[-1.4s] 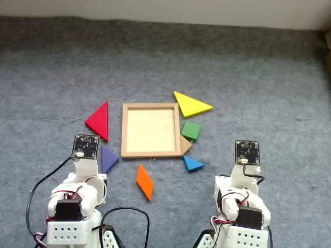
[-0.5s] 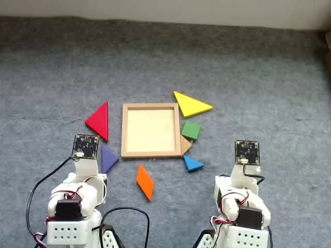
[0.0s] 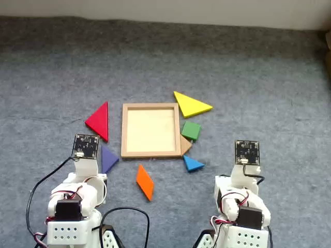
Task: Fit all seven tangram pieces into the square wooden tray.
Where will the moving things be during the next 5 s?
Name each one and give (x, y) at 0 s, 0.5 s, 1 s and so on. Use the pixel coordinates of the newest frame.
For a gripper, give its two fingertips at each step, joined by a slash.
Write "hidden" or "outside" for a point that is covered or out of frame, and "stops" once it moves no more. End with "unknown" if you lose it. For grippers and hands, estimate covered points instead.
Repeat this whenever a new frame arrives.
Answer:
yellow large triangle: (190, 105) (190, 105) (190, 105) (190, 105) (190, 105) (190, 105) (190, 105) (190, 105) (191, 106) (197, 111) (226, 128)
green square: (191, 131) (191, 131) (191, 131) (191, 131) (191, 131) (191, 131) (191, 131) (191, 131) (191, 131) (193, 133) (199, 140)
right gripper: (231, 202)/(236, 202) (236, 197)/(241, 197) (241, 193)/(246, 193) (238, 179)/(243, 179) (223, 152)/(228, 150) (208, 125)/(213, 121) (195, 114)/(204, 107) (186, 112)/(199, 101) (184, 113)/(198, 101) (189, 118)/(204, 106) (215, 130)/(230, 122)

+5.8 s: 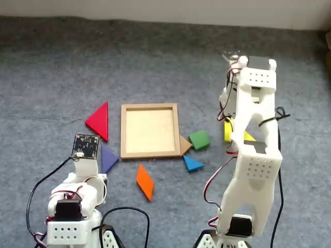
yellow large triangle: (234, 132) (235, 133) (235, 133) (237, 132) (239, 132) (240, 132) (243, 131) (235, 121) (194, 115) (170, 120) (165, 122)
right gripper: (228, 121)/(242, 114) (225, 131)/(242, 122) (221, 142)/(241, 131) (223, 140)/(242, 128) (227, 140)/(243, 128) (227, 140)/(243, 128) (229, 139)/(245, 127) (220, 128)/(237, 117) (181, 119)/(198, 111) (158, 124)/(175, 119) (153, 126)/(170, 123)

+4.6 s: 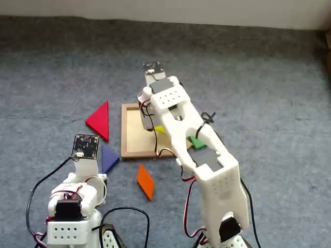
yellow large triangle: (165, 122) (165, 123) (164, 125) (164, 129) (166, 131) (166, 131) (164, 129) (164, 129) (168, 130) stops
right gripper: (154, 127)/(171, 122) (152, 125)/(170, 124) (151, 127)/(169, 127) (153, 133)/(171, 131) (156, 138)/(173, 133) (159, 141)/(177, 134) (159, 136)/(178, 129) (156, 130)/(174, 123) (157, 124)/(175, 118) (165, 112)/(182, 106) (164, 117)/(182, 111)

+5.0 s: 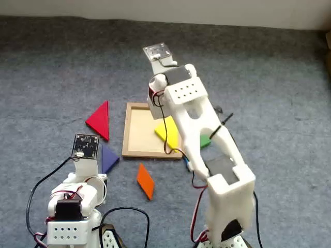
right gripper: (164, 117)/(182, 111) (193, 137)/(211, 134) (202, 143)/(220, 141) (199, 140)/(217, 137) (196, 136)/(214, 133) (196, 139)/(213, 134) (196, 147)/(212, 139) (196, 145)/(210, 138) (197, 144)/(210, 137) (183, 132)/(196, 125) (167, 127)/(179, 119)

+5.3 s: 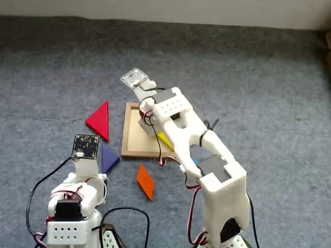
right gripper: (155, 131)/(166, 122) (154, 130)/(165, 121) (150, 127)/(162, 118) (158, 126)/(172, 117) (170, 126)/(184, 118) (183, 138)/(198, 130) (192, 164)/(206, 155) (190, 174)/(204, 163) stops

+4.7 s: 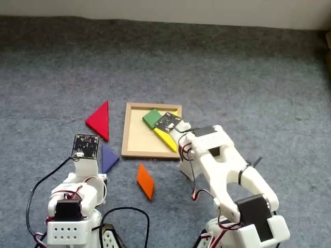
right gripper: (192, 175)/(204, 165) (191, 175)/(203, 165) (192, 174)/(203, 165) (192, 174)/(203, 165) (191, 172)/(202, 164) (190, 169)/(201, 161) (189, 168)/(201, 161) (188, 166)/(200, 160) (187, 165)/(199, 159) (187, 165)/(197, 160) (192, 167)/(200, 162)

